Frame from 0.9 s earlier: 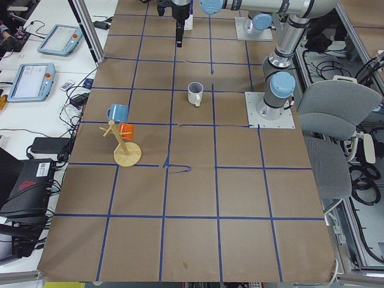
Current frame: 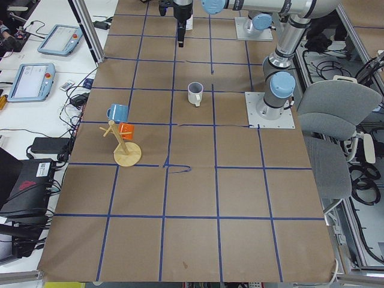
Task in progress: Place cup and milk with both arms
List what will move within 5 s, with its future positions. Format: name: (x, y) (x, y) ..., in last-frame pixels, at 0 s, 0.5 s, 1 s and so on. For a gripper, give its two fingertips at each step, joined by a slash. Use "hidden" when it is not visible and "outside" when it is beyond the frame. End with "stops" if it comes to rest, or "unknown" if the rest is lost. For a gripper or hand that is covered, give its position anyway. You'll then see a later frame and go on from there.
white mug: (195, 94) (195, 94) (195, 94) (195, 94) (195, 94) (195, 94) (195, 94) (195, 94) (194, 91) (190, 81) (187, 72)
right gripper: (181, 47)/(181, 44) (182, 47)/(182, 44) (182, 47)/(182, 44) (184, 49)/(184, 45) (189, 56)/(189, 52) (194, 64)/(194, 60) (196, 73)/(196, 68) (196, 83)/(196, 78) (195, 87)/(195, 82) (191, 76)/(191, 72) (187, 66)/(187, 62)

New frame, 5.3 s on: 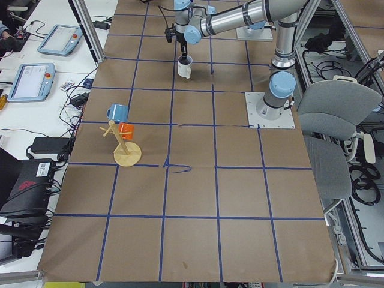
white mug: (185, 67) (188, 62) (192, 57) stops
blue and white milk carton: hidden hidden (183, 13) (183, 17) (183, 21) (183, 26) (185, 31) (187, 37) (188, 40) stops
right gripper: (185, 59)/(185, 56) (189, 55)/(189, 51) (193, 50)/(193, 46) (192, 47)/(192, 43) (189, 45)/(189, 41) (187, 43)/(187, 39) (186, 45)/(186, 41) (186, 47)/(186, 43) stops
left gripper: outside outside (182, 3)/(182, 1) (182, 6)/(182, 4) (182, 11)/(182, 9) (182, 16)/(182, 13) (184, 21)/(184, 18) (187, 26)/(187, 23) (188, 29)/(188, 26) (188, 28)/(188, 25) (187, 26)/(187, 22)

